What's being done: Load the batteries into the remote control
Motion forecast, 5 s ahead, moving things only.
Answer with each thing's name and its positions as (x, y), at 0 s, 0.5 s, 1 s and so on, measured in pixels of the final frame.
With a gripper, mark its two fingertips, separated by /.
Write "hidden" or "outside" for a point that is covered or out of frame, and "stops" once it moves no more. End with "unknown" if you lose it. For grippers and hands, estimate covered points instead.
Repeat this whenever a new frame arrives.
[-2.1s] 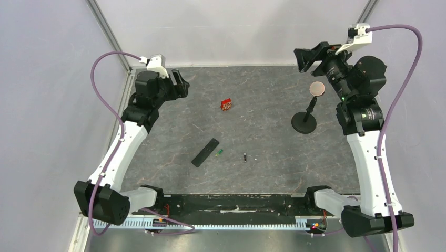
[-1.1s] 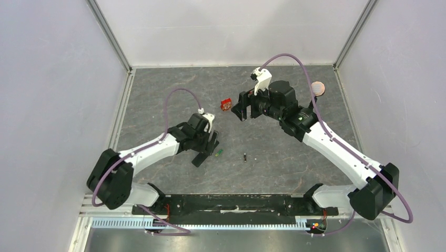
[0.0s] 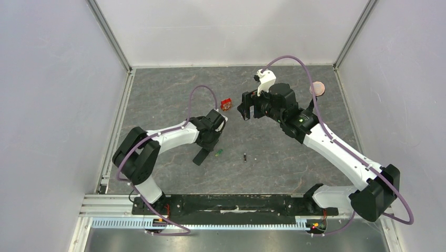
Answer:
black remote control: (206, 151) (218, 114) (224, 94) (223, 95) (219, 92) (212, 98) (210, 103) (208, 97) (206, 85) stops
black battery cover: (200, 159) (216, 126) (224, 109) (223, 111) (220, 105) hidden hidden hidden (218, 96) (222, 92) (222, 94)
robot's left gripper: (206, 147)/(210, 149) (217, 109)/(222, 110) (226, 88)/(226, 89) (225, 89)/(224, 91) (222, 89)/(222, 91) (215, 89)/(220, 92) (209, 100)/(214, 101) (211, 99)/(212, 99) (204, 78)/(204, 78) (205, 73)/(205, 72) (206, 75)/(206, 75)
robot's right gripper: (238, 107)/(255, 100) (236, 108)/(253, 100) (227, 105)/(237, 95) (219, 112)/(226, 102) (211, 112)/(214, 108) (209, 112)/(215, 105) (213, 116)/(220, 109) (211, 118)/(220, 109) (220, 98)/(237, 92) (216, 91)/(223, 92) (213, 88)/(215, 92)

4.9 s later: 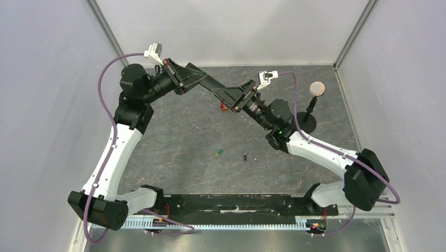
black remote control: (208, 82) (209, 84) (211, 87) (211, 89) (206, 86) (202, 89) (201, 90) (200, 92) (196, 94) (196, 104) (197, 109)
black battery cover: (222, 94) (223, 95) (225, 100) (226, 103) (220, 98) (214, 101) (213, 102) (212, 101) (211, 98) (237, 111) (253, 124)
robot's left gripper: (206, 75)/(206, 74) (206, 77)/(206, 76) (208, 80)/(208, 79) (207, 82)/(207, 81) (202, 79)/(202, 78) (200, 84)/(201, 83) (200, 84)/(201, 84) (199, 85)/(200, 84) (197, 89)/(198, 89) (195, 106)/(196, 106) (199, 105)/(200, 105)
robot's right gripper: (213, 89)/(216, 93) (214, 88)/(214, 91) (219, 96)/(219, 97) (220, 100)/(219, 100) (216, 96)/(217, 98) (212, 100)/(213, 102) (213, 103)/(215, 106) (214, 104)/(215, 106) (215, 103)/(215, 103) (244, 98)/(244, 98) (262, 135)/(263, 135)

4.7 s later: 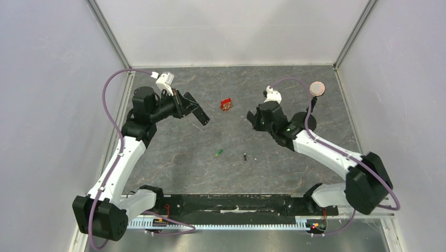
black remote control: (196, 109) (198, 110) (200, 114) (200, 118) (199, 118) (201, 119) (207, 115) (208, 108) (208, 104) stops
black battery cover: (251, 117) (256, 130) (259, 138) hidden hidden hidden (260, 139) stops
black battery: (245, 157) (245, 157) (245, 157) (245, 157) (245, 157) hidden (224, 117) (219, 114) stops
robot's left gripper: (197, 104)/(198, 104) (199, 105)/(201, 105) (200, 108)/(201, 108) (201, 113)/(202, 114) (200, 113)/(201, 114) (201, 115)/(202, 115) (208, 111)/(208, 111) (211, 102)/(211, 102) (211, 99)/(211, 99) stops
robot's right gripper: (253, 120)/(253, 120) (261, 136)/(270, 136) (246, 145)/(256, 143) (243, 152)/(250, 150) (243, 154)/(247, 153) (242, 149)/(243, 149) (227, 114)/(228, 114) (216, 111)/(217, 109) (214, 110)/(215, 108) (215, 114)/(216, 112) (213, 118)/(217, 111)

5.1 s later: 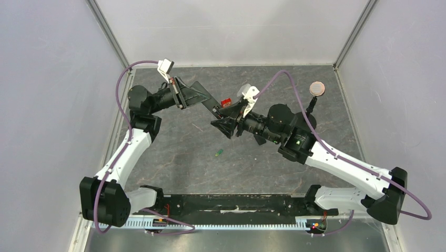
robot's left gripper: (210, 96)/(210, 96) (210, 94)/(210, 94) (208, 90)/(208, 90) (207, 88)/(207, 88) stops
robot's right gripper: (212, 120)/(219, 110) (214, 111)/(230, 97) (207, 101)/(222, 101) (212, 102)/(221, 106) (214, 104)/(219, 107) (214, 106)/(219, 110) (212, 103)/(219, 107) (208, 97)/(214, 101) stops

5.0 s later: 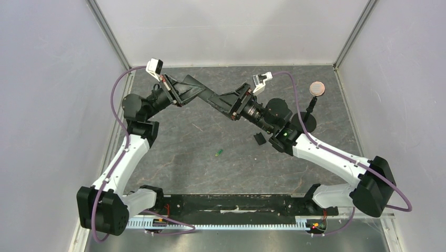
black remote control: (206, 94) (205, 95) (206, 99) (208, 111) (208, 118) (208, 118) (208, 118) (211, 124) hidden hidden hidden
black battery: hidden (217, 106) (217, 109) (216, 119) (215, 127) (214, 127) (214, 128) (217, 136) (222, 145) stops
robot's left gripper: (205, 87)/(204, 86) (205, 89)/(205, 89) (206, 93)/(206, 93) (208, 110)/(209, 110) (209, 114)/(210, 113) (210, 114)/(211, 114) (207, 114)/(208, 113) (211, 121)/(213, 121) (208, 124)/(210, 124) (199, 113)/(201, 113) (192, 116)/(194, 116)
robot's right gripper: (209, 98)/(213, 103) (214, 94)/(219, 99) (220, 99)/(231, 98) (218, 115)/(229, 108) (215, 130)/(219, 124) (215, 128)/(217, 125) (215, 126)/(219, 122) (231, 124)/(238, 122) (243, 125)/(250, 126) (224, 137)/(233, 139) (220, 143)/(227, 147)

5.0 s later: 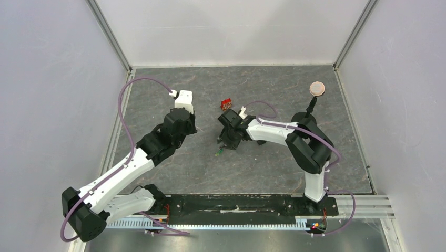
black remote control: hidden hidden (186, 118) (189, 122) (204, 125) (229, 122) (235, 119) stops
black battery: (223, 147) (221, 145) (222, 145) (225, 145) (231, 135) (239, 124) (241, 123) (242, 124) (242, 125) stops
green battery: (219, 152) (219, 152) (219, 153) (219, 158) (218, 162) (218, 167) (218, 170) stops
robot's left gripper: (191, 116)/(193, 116) (189, 111)/(191, 112) (182, 111)/(184, 111) (183, 117)/(185, 117) (207, 123)/(209, 123) (234, 116)/(235, 116) (236, 114)/(237, 114) stops
robot's right gripper: (220, 142)/(227, 146) (217, 139)/(223, 142) (223, 142)/(228, 144) (224, 143)/(224, 143) (239, 116)/(239, 116) (241, 114)/(241, 114) (237, 120)/(238, 120) (240, 121)/(240, 120) (240, 123)/(241, 122) (240, 124)/(240, 123) (240, 126)/(240, 126)

